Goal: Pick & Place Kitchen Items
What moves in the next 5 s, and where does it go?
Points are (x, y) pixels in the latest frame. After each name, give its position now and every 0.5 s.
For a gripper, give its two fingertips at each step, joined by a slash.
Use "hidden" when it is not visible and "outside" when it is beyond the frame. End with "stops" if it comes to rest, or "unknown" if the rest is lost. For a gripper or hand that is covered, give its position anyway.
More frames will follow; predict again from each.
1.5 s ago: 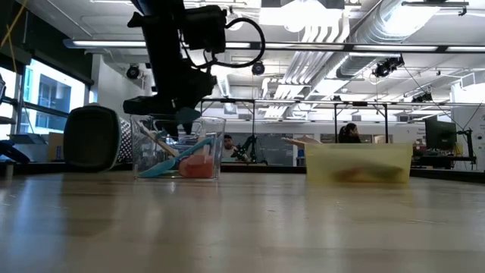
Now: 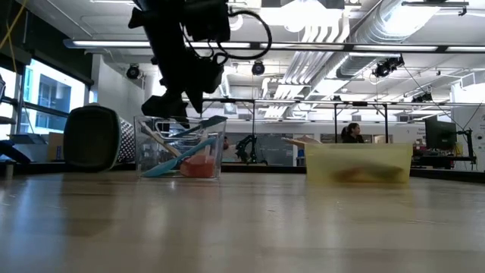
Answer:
robot's left gripper: (200, 110)/(189, 125) (197, 73)/(186, 92) (207, 49)/(204, 57) (215, 54)/(215, 55) outside outside (110, 66)/(110, 66) (102, 62)/(102, 62) (99, 56)/(99, 56) (101, 67)/(101, 67) (141, 62)/(141, 62)
robot's right gripper: outside outside outside outside outside outside (425, 12)/(424, 13) (417, 59)/(417, 59) (425, 52)/(425, 52) (410, 62)/(410, 62) (410, 61)/(410, 61)

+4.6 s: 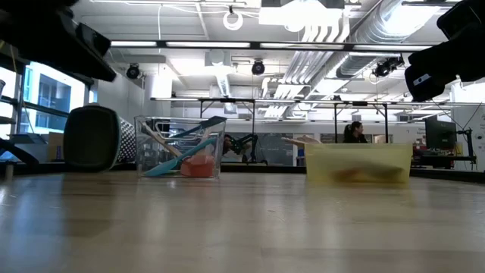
robot's left gripper: (109, 72)/(109, 72) (143, 62)/(143, 62) (149, 69)/(149, 69) (132, 73)/(132, 73) (122, 110)/(122, 110) (122, 111)/(122, 111) (126, 101)/(126, 101) (126, 106)/(126, 106) stops

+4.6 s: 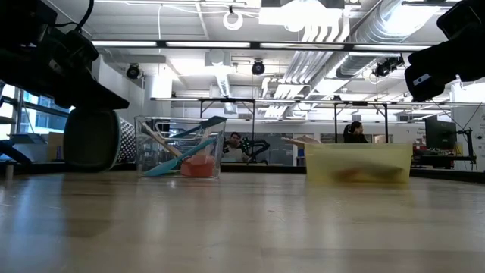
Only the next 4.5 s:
robot's left gripper: (125, 108)/(125, 108) (125, 108)/(125, 108) (125, 108)/(125, 108) (126, 101)/(126, 101) (126, 84)/(126, 84) (125, 65)/(125, 65) (124, 70)/(124, 70) stops

